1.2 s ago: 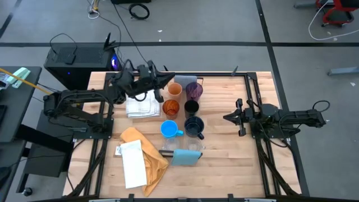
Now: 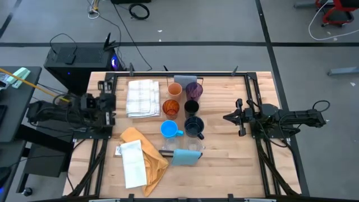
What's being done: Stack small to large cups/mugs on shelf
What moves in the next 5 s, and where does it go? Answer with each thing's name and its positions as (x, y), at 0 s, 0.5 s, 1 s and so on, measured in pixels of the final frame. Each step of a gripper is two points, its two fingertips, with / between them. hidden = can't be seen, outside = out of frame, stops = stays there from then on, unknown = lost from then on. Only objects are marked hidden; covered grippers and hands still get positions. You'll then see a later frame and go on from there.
robot's left gripper: (118, 97)/(118, 97) (111, 104)/(111, 105) (136, 107)/(136, 108) (142, 116)/(142, 117) (142, 116)/(142, 116) (140, 113)/(140, 113) (141, 113)/(141, 114) (143, 115)/(143, 116) stops

